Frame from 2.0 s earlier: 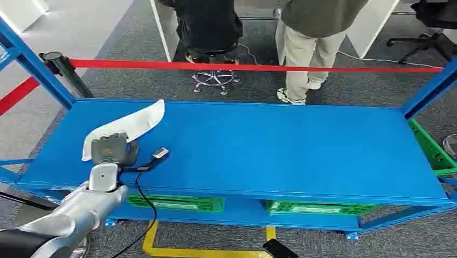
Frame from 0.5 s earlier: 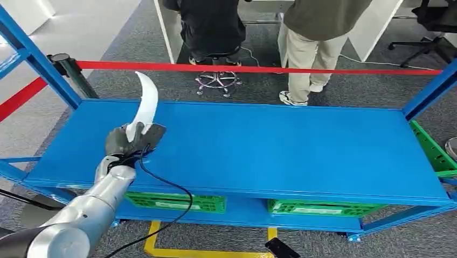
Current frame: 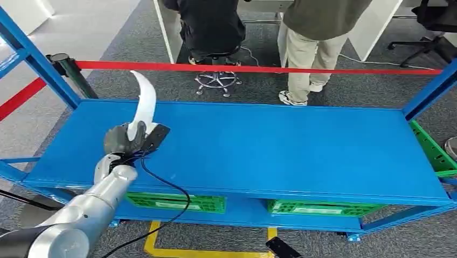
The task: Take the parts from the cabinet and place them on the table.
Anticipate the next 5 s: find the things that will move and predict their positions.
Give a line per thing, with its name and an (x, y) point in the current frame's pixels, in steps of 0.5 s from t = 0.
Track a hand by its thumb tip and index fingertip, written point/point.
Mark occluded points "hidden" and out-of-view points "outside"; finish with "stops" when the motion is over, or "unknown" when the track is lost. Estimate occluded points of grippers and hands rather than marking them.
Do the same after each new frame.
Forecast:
white curved plastic part: (143, 109) (94, 125) (96, 123) (98, 121) (101, 119) (99, 119) (82, 124) (62, 127) (31, 129) (11, 134) (9, 140)
left robot hand: (141, 122)/(129, 124) (145, 133)/(130, 135) (146, 134)/(130, 134) (146, 134)/(131, 134) (149, 134)/(133, 133) (154, 128)/(138, 128) (144, 121)/(128, 125) (122, 117)/(105, 126) (65, 116)/(48, 128) (1, 125)/(0, 138) (0, 138)/(0, 148)

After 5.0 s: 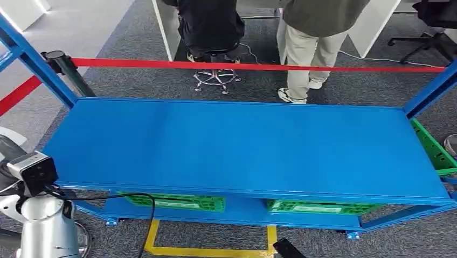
white curved plastic part: (9, 140) (2, 150) (2, 162) hidden hidden hidden hidden hidden hidden hidden hidden
right robot hand: outside outside (265, 247)/(280, 226) (243, 238)/(256, 210) (236, 240)/(247, 207) (235, 239)/(247, 206) (233, 238)/(247, 206) (233, 237)/(248, 207) (230, 244)/(248, 220) outside outside

